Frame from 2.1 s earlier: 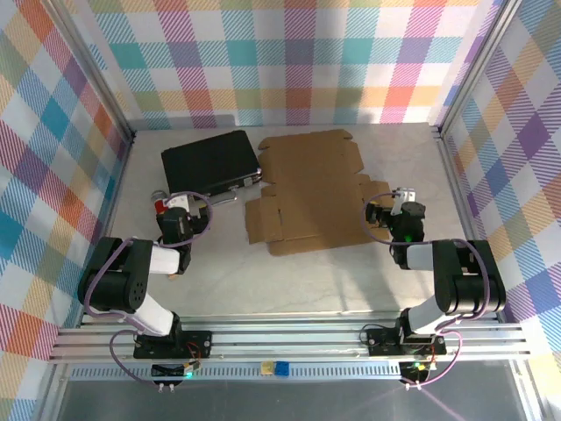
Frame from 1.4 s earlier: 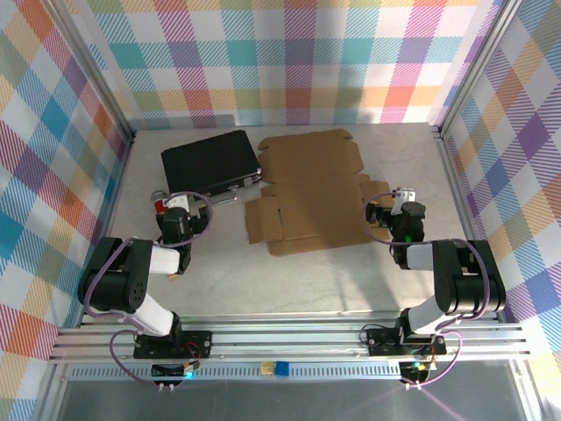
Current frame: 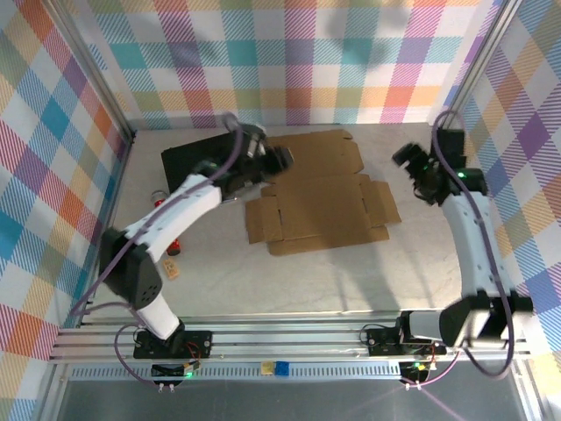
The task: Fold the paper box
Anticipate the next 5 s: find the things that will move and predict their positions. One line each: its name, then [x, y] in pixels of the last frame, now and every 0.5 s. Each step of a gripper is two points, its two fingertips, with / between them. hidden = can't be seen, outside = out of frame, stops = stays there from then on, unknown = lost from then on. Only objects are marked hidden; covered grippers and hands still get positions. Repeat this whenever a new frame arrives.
brown cardboard box: [316, 195] [316, 194] [316, 193] [321, 190] [330, 182] [330, 182] [335, 175] [340, 168] [328, 171] [305, 181] [304, 190]
robot's left gripper: [276, 165]/[288, 158] [296, 216]/[299, 214] [295, 222]/[298, 221] [291, 214]/[297, 212] [317, 223]/[336, 241] [322, 212]/[332, 235] [327, 205]/[327, 206] [330, 189]/[330, 189] [313, 160]/[313, 160] [269, 138]/[269, 138] [296, 151]/[296, 151]
robot's right gripper: [403, 159]/[425, 185] [385, 212]/[393, 232] [383, 209]/[386, 220] [391, 211]/[391, 211] [399, 204]/[399, 204] [400, 204]/[400, 204] [397, 206]/[397, 206] [427, 139]/[435, 167] [436, 115]/[450, 138] [426, 106]/[439, 128] [416, 136]/[424, 159]

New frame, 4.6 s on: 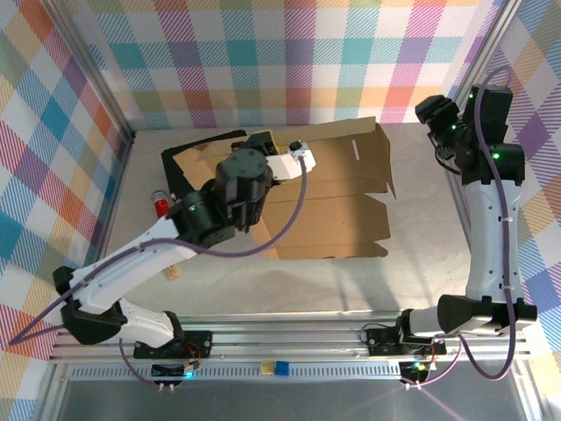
brown cardboard box: [300, 183] [305, 192] [310, 200] [312, 204] [312, 207] [313, 210] [308, 211] [302, 211] [297, 213] [294, 216] [295, 218]
robot's left gripper: [270, 135]/[270, 135] [298, 151]/[298, 151] [299, 151]/[299, 151] [299, 153]/[299, 153] [251, 119]/[286, 127] [247, 175]/[253, 151] [258, 168]/[256, 149] [262, 159]/[262, 159] [258, 163]/[258, 163] [258, 166]/[258, 166] [256, 168]/[256, 168]
robot's right gripper: [423, 109]/[435, 131] [410, 145]/[416, 169] [346, 150]/[349, 171] [344, 149]/[344, 152] [348, 150]/[348, 150] [343, 151]/[344, 152] [342, 147]/[342, 148] [339, 148]/[339, 149] [342, 146]/[344, 168] [312, 157]/[312, 177] [294, 154]/[295, 165]

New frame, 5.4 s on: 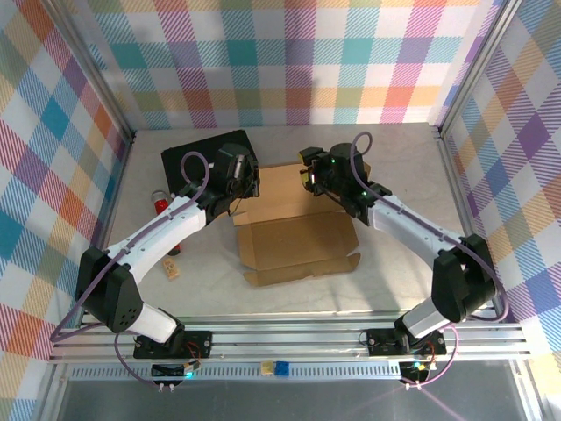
brown cardboard box: [295, 218] [294, 218] [292, 218] [292, 217] [295, 218] [299, 218] [300, 218] [301, 216] [307, 210] [313, 204] [312, 203]
robot's left gripper: [256, 168]/[256, 168] [257, 167]/[257, 167] [256, 170]/[256, 170] [240, 174]/[239, 155] [234, 171]/[236, 155] [244, 172]/[248, 157] [246, 174]/[251, 159] [254, 166]/[254, 166] [220, 162]/[227, 151] [231, 230]/[233, 229] [241, 222]/[242, 221]
robot's right gripper: [299, 156]/[300, 171] [299, 160]/[298, 174] [294, 159]/[294, 164] [300, 158]/[300, 158] [300, 161]/[300, 161] [301, 161]/[301, 161] [301, 159]/[301, 160] [302, 157]/[302, 158] [316, 149]/[316, 149] stops

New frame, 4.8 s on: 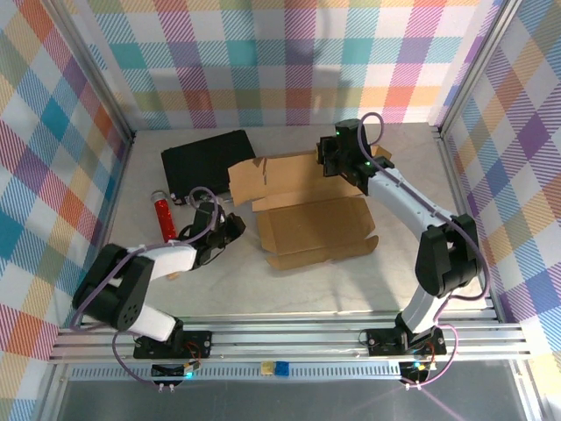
brown cardboard box: [312, 205] [311, 200] [309, 196] [309, 195] [310, 200] [314, 203] [320, 206] [329, 212] [329, 204] [331, 201] [333, 201]
robot's left gripper: [241, 223]/[242, 223] [246, 211]/[247, 210] [252, 198]/[253, 195] [257, 194]/[260, 191] [264, 202]/[269, 198] [240, 206]/[253, 201] [211, 202]/[225, 195] [216, 206]/[229, 200] [229, 211]/[239, 207] [239, 208]/[248, 205] [256, 214]/[265, 215]
robot's right gripper: [319, 149]/[319, 149] [321, 144]/[321, 145] [324, 139]/[324, 139] [324, 141]/[324, 142] [327, 145]/[327, 145] [326, 146]/[326, 146] [317, 145]/[317, 145] [316, 162]/[316, 162] [312, 154]/[312, 154] stops

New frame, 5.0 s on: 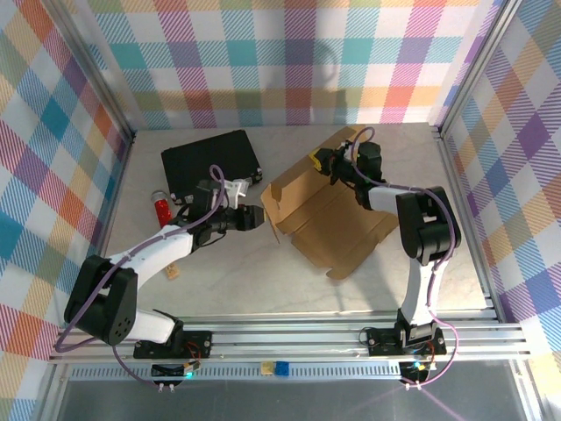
robot's left gripper: [256, 214]/[265, 215] [264, 214]/[275, 216] [273, 214]/[284, 216] [276, 207]/[290, 210] [279, 206]/[294, 210] [277, 207]/[294, 211] [279, 205]/[291, 207] [279, 204]/[286, 205] [278, 202]/[285, 203] [274, 198]/[284, 199] [271, 198]/[282, 199]

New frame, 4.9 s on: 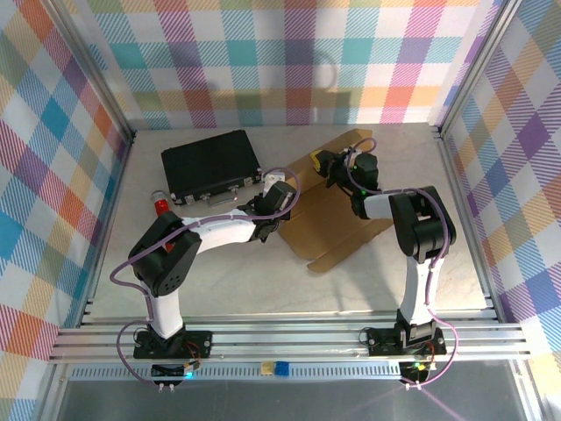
brown cardboard box: [330, 199] [332, 199] [334, 197] [334, 196] [331, 196] [324, 199] [314, 204] [304, 216] [302, 221] stops
robot's left gripper: [270, 197]/[281, 198] [274, 198]/[283, 198] [275, 196]/[276, 196] [274, 193]/[283, 193] [275, 186]/[275, 186] [269, 186]/[270, 186] [256, 181]/[257, 181] [254, 183]/[254, 183] [256, 181]/[256, 181] stops
robot's right gripper: [312, 155]/[312, 155] [315, 156]/[315, 156] [317, 155]/[317, 155] [317, 154]/[317, 154] [321, 150]/[321, 150] [325, 145]/[322, 161] [362, 141]/[364, 161] [367, 144]/[374, 162] [368, 153]/[376, 169] [361, 159]/[368, 173] [350, 161]/[358, 174]

